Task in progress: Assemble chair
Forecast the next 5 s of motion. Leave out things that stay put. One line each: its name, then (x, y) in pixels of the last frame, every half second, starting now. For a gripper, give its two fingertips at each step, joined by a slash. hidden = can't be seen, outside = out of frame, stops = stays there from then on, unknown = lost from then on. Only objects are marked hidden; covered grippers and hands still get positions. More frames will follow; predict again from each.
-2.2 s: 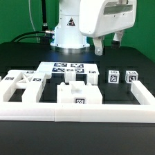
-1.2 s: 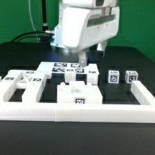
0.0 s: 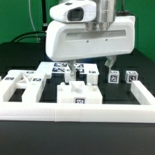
white chair seat: (79, 95) (79, 95) (79, 95) (79, 95) (78, 95) (76, 94) (98, 95) (113, 97) (117, 98) (115, 98) (115, 98)
gripper: (77, 78)/(103, 75) (79, 79)/(108, 78) (85, 95)/(112, 93) (79, 100)/(105, 98) (91, 99)/(93, 99) (93, 99)/(94, 99) (119, 99)/(120, 99) (133, 102)/(134, 102) (134, 102)/(136, 102) (113, 96)/(137, 94) (92, 77)/(119, 75)

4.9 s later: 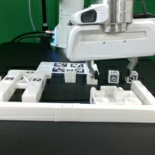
white chair leg: (93, 74) (93, 74) (93, 74) (93, 74) (93, 74) (93, 74) hidden hidden hidden (95, 63) (94, 61)
gripper: (97, 78)/(124, 76) (87, 77)/(113, 75) (81, 78)/(105, 76) (81, 75)/(105, 74) (81, 75)/(105, 74) (80, 74)/(103, 74) (81, 79)/(103, 78) (84, 79)/(97, 79) (88, 71)/(98, 70) (89, 65)/(100, 64) (88, 61)/(100, 59)

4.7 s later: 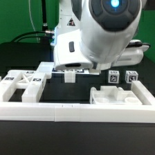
white chair leg: (95, 66) (94, 58) (96, 60) (103, 62) (118, 66) (130, 70) (136, 75) (135, 81) (136, 83) (136, 85) (136, 85)
gripper: (89, 68)/(100, 67) (88, 55)/(100, 54) (86, 59)/(98, 58) (96, 54)/(110, 53) (113, 55)/(126, 54) (121, 57)/(135, 56) (131, 63)/(144, 63) (131, 68)/(143, 68) (131, 72)/(143, 71) (131, 74)/(143, 73) (124, 73)/(151, 72)

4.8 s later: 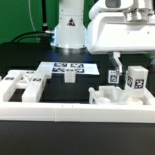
white chair seat: (115, 99) (115, 99) (115, 99) (115, 99) (115, 99) (115, 99) (117, 98) (120, 98) (123, 98) (124, 99) (124, 99)
white chair leg: (136, 85) (136, 85) (136, 85) (136, 85) (136, 85) (134, 85) (136, 85) (140, 84) (142, 85) (143, 87) (143, 87)
gripper: (125, 74)/(150, 73) (121, 67)/(149, 67) (120, 64)/(149, 63) (121, 69)/(148, 66) (123, 73)/(149, 70) (130, 74)/(142, 72) (131, 73)/(143, 72) (135, 73)/(149, 74) (137, 73)/(150, 75) (138, 74)/(148, 77) (136, 73)/(154, 78)

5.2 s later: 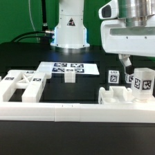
gripper: (132, 74)/outside (129, 75)/outside (129, 76)/outside (131, 77)/(154, 75) (136, 77)/(149, 76) (136, 76)/(150, 77) (137, 75)/(150, 77) (141, 76)/(148, 79) (139, 74)/(152, 80) (133, 75)/outside (128, 76)/outside

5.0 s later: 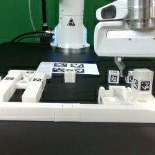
gripper: (128, 76)/outside (129, 77)/outside (136, 78)/(149, 76) (136, 77)/(150, 77) (135, 77)/(148, 78) (138, 76)/(148, 79) (141, 77)/(146, 80) (137, 76)/(151, 83) (131, 77)/outside (128, 77)/outside (127, 78)/outside

